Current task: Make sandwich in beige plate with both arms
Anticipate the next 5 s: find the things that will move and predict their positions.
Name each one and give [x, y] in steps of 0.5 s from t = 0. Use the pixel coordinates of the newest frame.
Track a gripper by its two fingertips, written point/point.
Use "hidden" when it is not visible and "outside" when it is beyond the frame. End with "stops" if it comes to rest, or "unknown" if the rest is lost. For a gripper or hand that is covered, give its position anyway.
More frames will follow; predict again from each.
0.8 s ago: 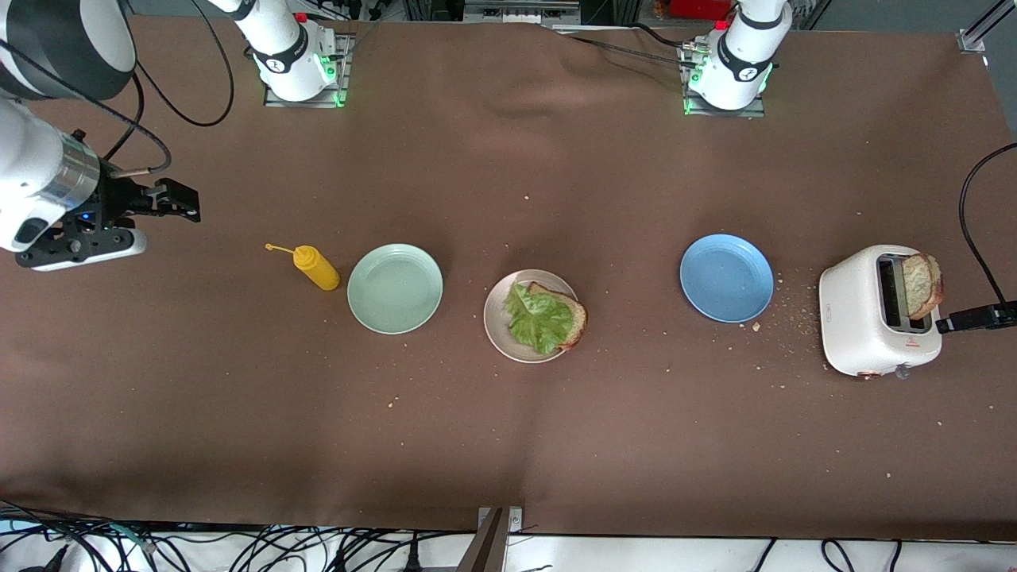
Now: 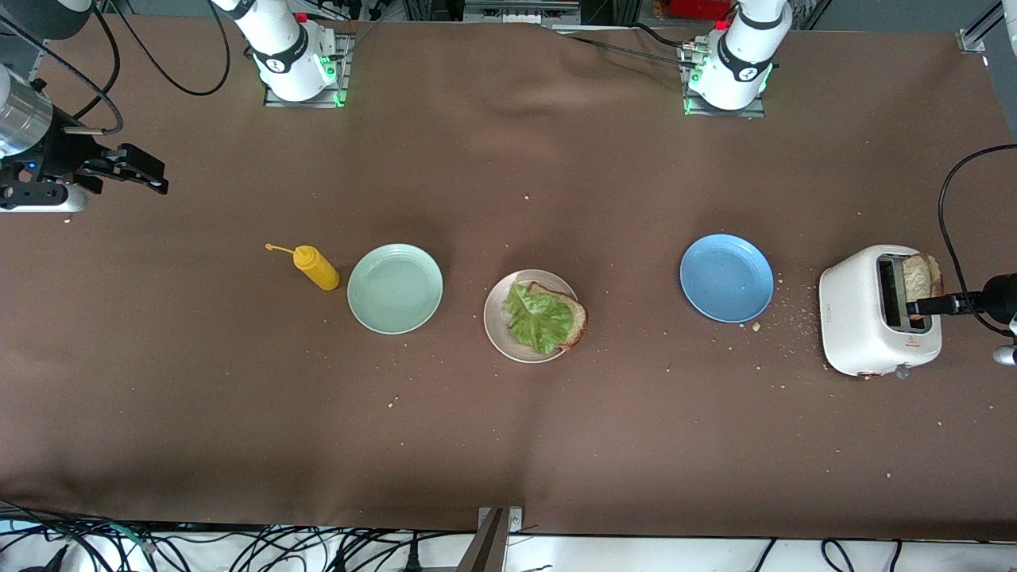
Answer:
toasted bread slice: [917, 286] [917, 286] [917, 286] [923, 286] [866, 292] [691, 305] [573, 312] [545, 312] stops
robot's left gripper: [910, 308]/[954, 305] [919, 300]/[939, 297] [930, 296]/[934, 296] [938, 292]/[942, 292] [883, 293]/[888, 294] [700, 303]/[703, 304] [574, 321]/[577, 321] [536, 312]/[538, 312] [526, 307]/[528, 308] [552, 318]/[554, 318] [566, 327]/[587, 328]
robot's right gripper: [103, 187]/[163, 188] [78, 186]/[141, 187] [76, 183]/[140, 185] [69, 187]/[133, 190] stops

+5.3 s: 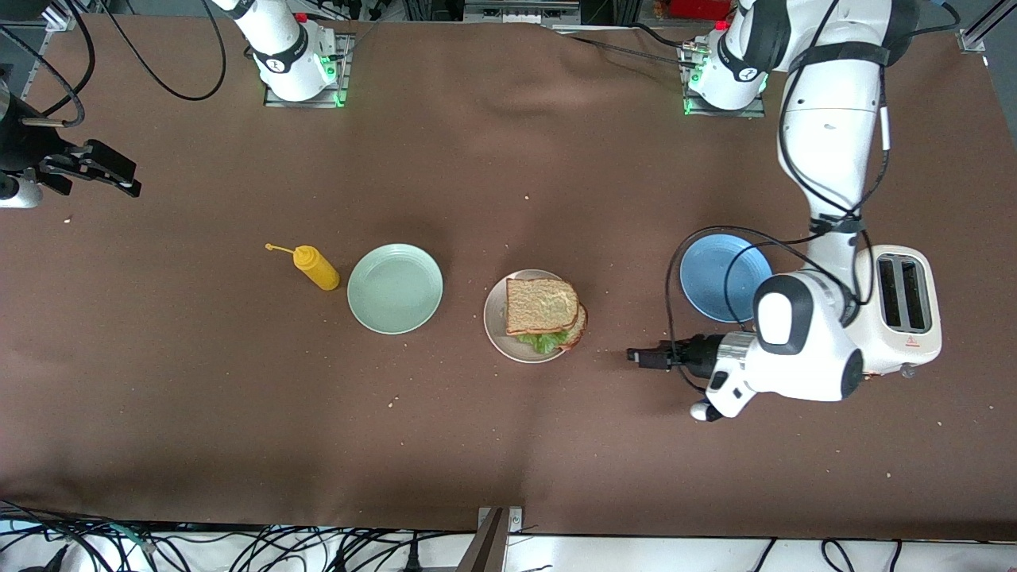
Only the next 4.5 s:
robot's left gripper: [623, 352]/[653, 345] [725, 346]/[768, 342] [771, 328]/[822, 326] [810, 282]/[866, 294] [817, 279]/[871, 292] [848, 270]/[906, 283] [836, 240]/[893, 256] [846, 200]/[903, 216] [852, 185]/[910, 201] [857, 178]/[916, 194]

